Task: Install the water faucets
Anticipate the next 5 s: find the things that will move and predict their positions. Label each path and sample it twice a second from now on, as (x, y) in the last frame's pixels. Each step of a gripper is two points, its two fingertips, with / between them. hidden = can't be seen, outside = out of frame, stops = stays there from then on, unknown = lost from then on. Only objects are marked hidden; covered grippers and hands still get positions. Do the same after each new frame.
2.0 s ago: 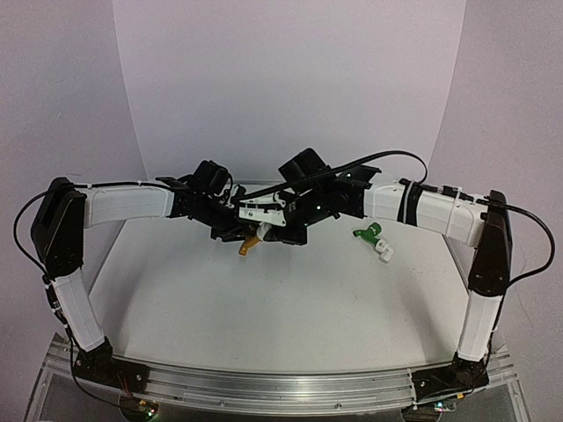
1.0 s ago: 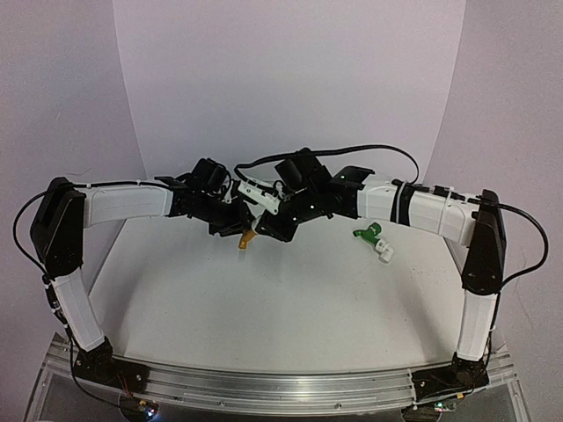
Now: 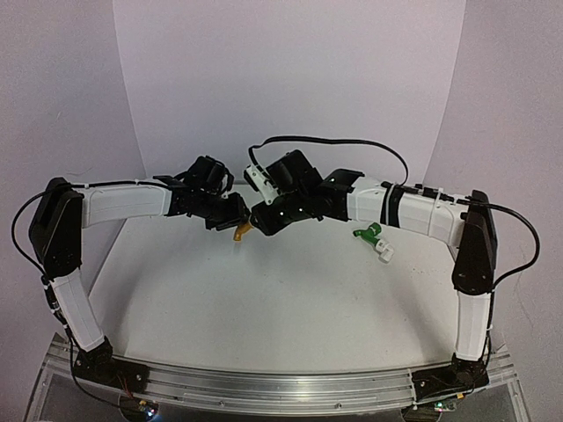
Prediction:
orange faucet: (244, 227) (244, 222) (244, 223) (244, 225) (244, 228) (244, 230) (245, 239) (240, 255) (236, 267) (236, 273) (236, 273)
left gripper: (239, 225)/(246, 217) (239, 221)/(247, 213) (239, 221)/(248, 214) (239, 224)/(248, 217) (237, 226)/(247, 219) (236, 228)/(246, 220) (236, 240)/(247, 232) (227, 254)/(240, 247) (219, 268)/(240, 259) (214, 276)/(243, 262) (210, 273)/(239, 261)
right gripper: (251, 222)/(252, 211) (253, 218)/(252, 209) (254, 218)/(252, 210) (256, 218)/(253, 210) (259, 220)/(255, 212) (262, 222)/(258, 215) (283, 227)/(280, 220) (296, 229)/(292, 222) (309, 230)/(306, 223) (323, 232)/(320, 226) (324, 233)/(320, 227)

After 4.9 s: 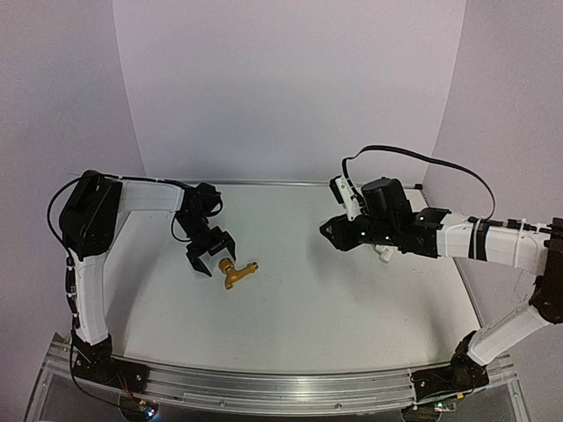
orange faucet: (236, 273) (236, 273) (236, 273) (235, 268) (239, 257) (246, 240) (252, 225) (239, 235) (234, 236) stops
left gripper: (210, 275)/(235, 260) (211, 266)/(251, 265) (214, 281)/(245, 281) (220, 280)/(238, 280) (227, 271)/(237, 270) (233, 256)/(240, 252) (238, 243)/(243, 237) (225, 254)/(230, 249) (222, 255)/(226, 251) (221, 259)/(225, 254) (220, 261)/(225, 255)
right gripper: (324, 233)/(320, 227) (324, 232)/(320, 226) (325, 232)/(321, 226) (325, 231)/(321, 225) (315, 225)/(312, 217) (296, 214)/(294, 202) (278, 206)/(276, 190) (259, 228)/(257, 210) (252, 238)/(249, 219) stops

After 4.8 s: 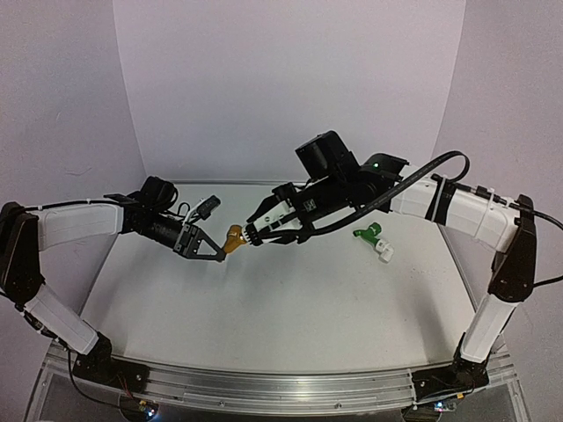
orange faucet: (234, 240) (233, 241) (232, 242) (229, 242) (226, 239) (223, 235) (220, 232) (218, 229) (216, 230) (213, 231) (210, 229)
white elbow pipe fitting: (255, 232) (254, 233) (252, 234) (250, 232) (248, 228) (244, 223) (241, 219) stops
left gripper: (221, 260)/(225, 255) (220, 261)/(224, 256) (219, 262)/(224, 256) (218, 261)/(222, 256) (215, 259)/(219, 254) (212, 256)/(217, 251) (211, 253)/(215, 248) (210, 251)/(214, 245) (209, 251)/(213, 246) (206, 251)/(210, 246) (203, 249)/(206, 243)
right gripper: (251, 240)/(247, 221) (252, 242)/(248, 222) (253, 244)/(248, 223) (251, 243)/(248, 221) (246, 239)/(245, 217) (241, 234)/(242, 213) (237, 228)/(240, 209) (233, 223)/(238, 206) (233, 224)/(239, 208) (231, 225)/(238, 212) (229, 222)/(235, 213)

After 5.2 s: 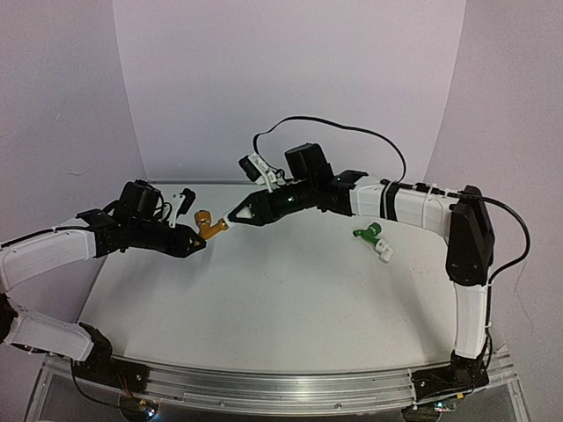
orange faucet: (208, 228) (207, 225) (206, 223) (210, 222) (217, 211) (221, 208) (226, 210) (230, 213) (233, 216) (232, 226) (247, 224)
white elbow pipe fitting: (238, 215) (239, 215) (241, 215) (244, 218) (249, 209) (252, 207) (257, 208) (261, 209) (265, 211) (262, 218) (271, 207)
left gripper: (201, 248)/(205, 242) (200, 246)/(204, 239) (199, 244)/(203, 236) (201, 243)/(205, 235) (206, 230)/(210, 222) (211, 228)/(214, 221) (216, 231)/(220, 224) (220, 233)/(224, 226) (223, 235)/(228, 228) (224, 245)/(228, 238) (238, 243)/(242, 238)
right gripper: (229, 219)/(233, 212) (229, 215)/(237, 213) (230, 212)/(242, 215) (233, 212)/(250, 224) (240, 199)/(253, 216) (244, 198)/(252, 215) (249, 200)/(253, 219) (251, 199)/(260, 228) (256, 197)/(268, 233) (288, 179)/(300, 203) (299, 183)/(296, 206)

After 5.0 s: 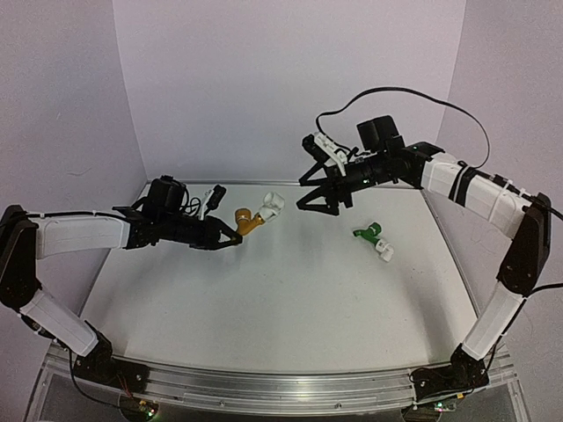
orange faucet: (247, 223) (246, 230) (247, 231) (246, 231) (242, 213) (241, 192) (251, 209) (260, 196) (268, 208) stops
white elbow pipe fitting: (271, 207) (271, 215) (272, 215) (273, 217) (270, 217) (268, 229) (287, 210) hidden hidden hidden hidden
left gripper: (238, 243)/(242, 237) (237, 250)/(240, 244) (237, 250)/(241, 245) (236, 249)/(240, 244) (233, 231)/(236, 225) (233, 211)/(236, 205) (240, 228)/(244, 222) (249, 213)/(253, 207) (256, 222)/(260, 218) stops
right gripper: (300, 182)/(297, 205) (279, 199)/(276, 224) (275, 205)/(268, 228) (275, 207)/(266, 226) (270, 208)/(262, 221) (266, 221)/(260, 229) (287, 205)/(280, 218) (276, 179)/(278, 195) (281, 190)/(282, 206) stops

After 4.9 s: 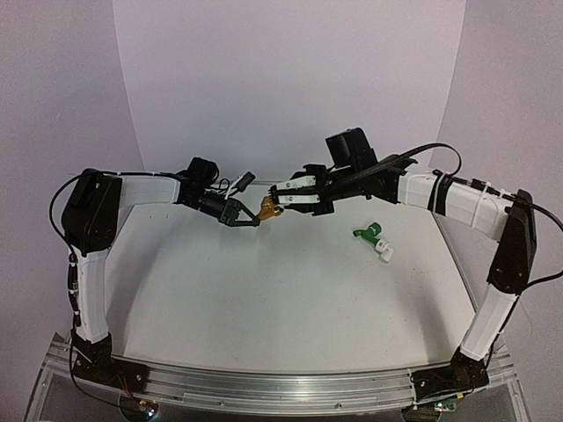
orange faucet: (268, 209) (266, 209) (264, 209) (263, 208) (263, 207) (261, 206) (259, 209) (256, 210) (250, 207) (241, 199) (238, 192)
white elbow pipe fitting: hidden hidden hidden (281, 205) (281, 201) (281, 199) (279, 199) (274, 199) (268, 196) (261, 194) (261, 189)
left gripper: (256, 225)/(259, 220) (255, 224)/(259, 220) (253, 224)/(257, 220) (252, 225)/(256, 220) (252, 224)/(256, 219) (251, 223)/(254, 217) (248, 224)/(252, 219) (247, 226)/(249, 220) (241, 224)/(244, 217) (231, 218)/(235, 211) (230, 211)/(233, 204)
right gripper: (283, 189)/(285, 207) (281, 198)/(282, 217) (280, 197)/(280, 215) (280, 195)/(278, 213) (282, 192)/(278, 210) (284, 191)/(276, 207) (280, 192)/(271, 206) (272, 191)/(265, 200) (266, 189)/(261, 195) (263, 193)/(255, 186) (267, 191)/(258, 181)

